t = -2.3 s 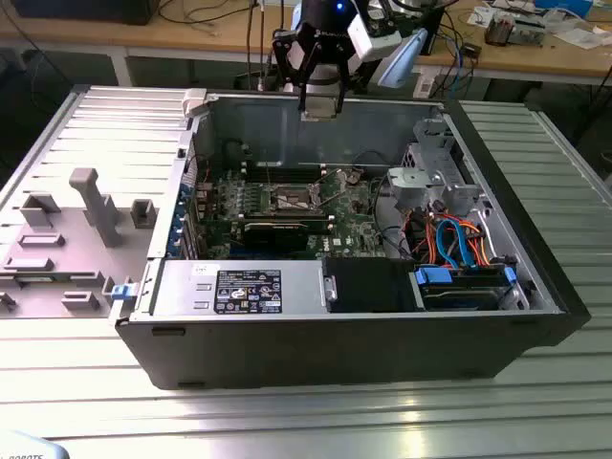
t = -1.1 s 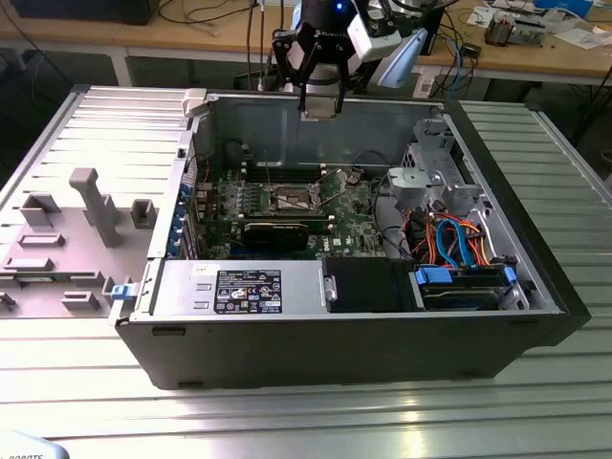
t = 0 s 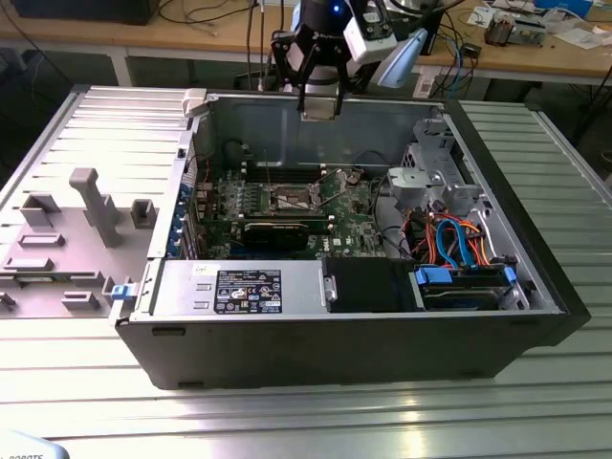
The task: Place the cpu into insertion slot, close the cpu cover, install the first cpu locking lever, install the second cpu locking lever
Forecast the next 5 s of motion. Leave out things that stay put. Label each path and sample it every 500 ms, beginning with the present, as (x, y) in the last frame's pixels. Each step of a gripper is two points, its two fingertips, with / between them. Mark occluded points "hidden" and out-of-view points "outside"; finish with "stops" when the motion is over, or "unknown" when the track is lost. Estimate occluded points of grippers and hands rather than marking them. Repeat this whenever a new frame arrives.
gripper: (334, 113)/(303, 110) (332, 114)/(301, 111) (329, 115)/(298, 111) (327, 115)/(297, 112) (326, 116)/(296, 113) (326, 117)/(296, 114) stops

